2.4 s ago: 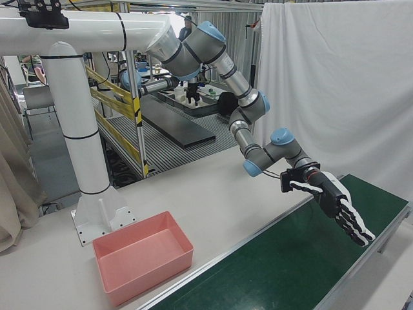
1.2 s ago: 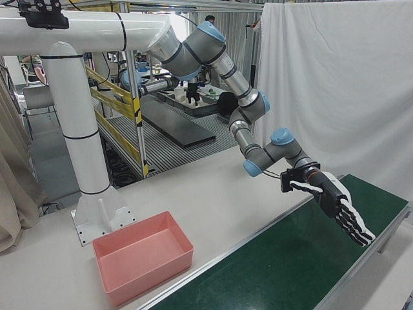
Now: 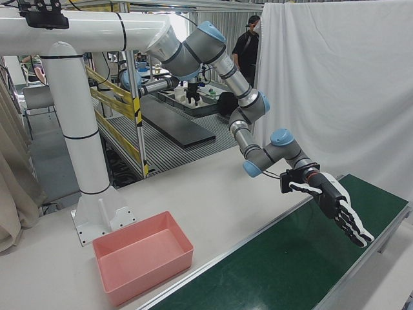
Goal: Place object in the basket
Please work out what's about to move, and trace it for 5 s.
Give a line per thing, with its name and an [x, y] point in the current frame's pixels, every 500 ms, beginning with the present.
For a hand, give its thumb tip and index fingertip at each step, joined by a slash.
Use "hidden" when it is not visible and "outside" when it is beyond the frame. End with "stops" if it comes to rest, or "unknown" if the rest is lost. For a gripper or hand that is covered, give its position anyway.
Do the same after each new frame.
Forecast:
clear plastic bottle with red cap: hidden hidden hidden hidden hidden hidden [174, 305] [188, 302] [202, 298] [215, 294] [227, 290]
five-fingered robot hand: [290, 185]/[373, 239] [290, 185]/[373, 239] [290, 185]/[373, 239] [290, 185]/[373, 239] [290, 184]/[374, 239] [290, 184]/[374, 238] [290, 185]/[374, 239] [289, 185]/[373, 239] [277, 192]/[360, 249] [259, 203]/[341, 263] [242, 214]/[322, 278]

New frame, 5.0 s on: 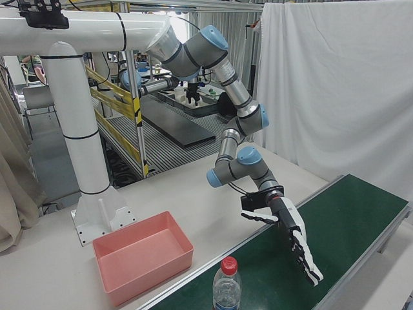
clear plastic bottle with red cap: [227, 290] [238, 285] [249, 279] [258, 272] [266, 266] [271, 260] [268, 251] [253, 236] [200, 210] [177, 201] [166, 198]
five-fingered robot hand: [242, 214]/[322, 278] [242, 217]/[325, 279] [241, 220]/[327, 282] [239, 223]/[327, 288] [242, 232]/[317, 287] [253, 251]/[290, 274] [253, 256]/[267, 259] [237, 239]/[249, 243] [184, 211]/[192, 218] [159, 197]/[168, 209] [146, 188]/[157, 206]

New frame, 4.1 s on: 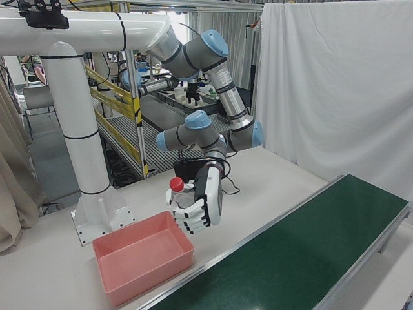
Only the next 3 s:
clear plastic bottle with red cap: [184, 202] [174, 200] [164, 198] [155, 197] [159, 216] [163, 235] [165, 246]
five-fingered robot hand: [168, 203]/[176, 211] [155, 194]/[164, 208] [142, 186]/[153, 206] [130, 177]/[143, 203] [130, 167]/[137, 203] [129, 158]/[130, 202] [129, 152]/[127, 201]

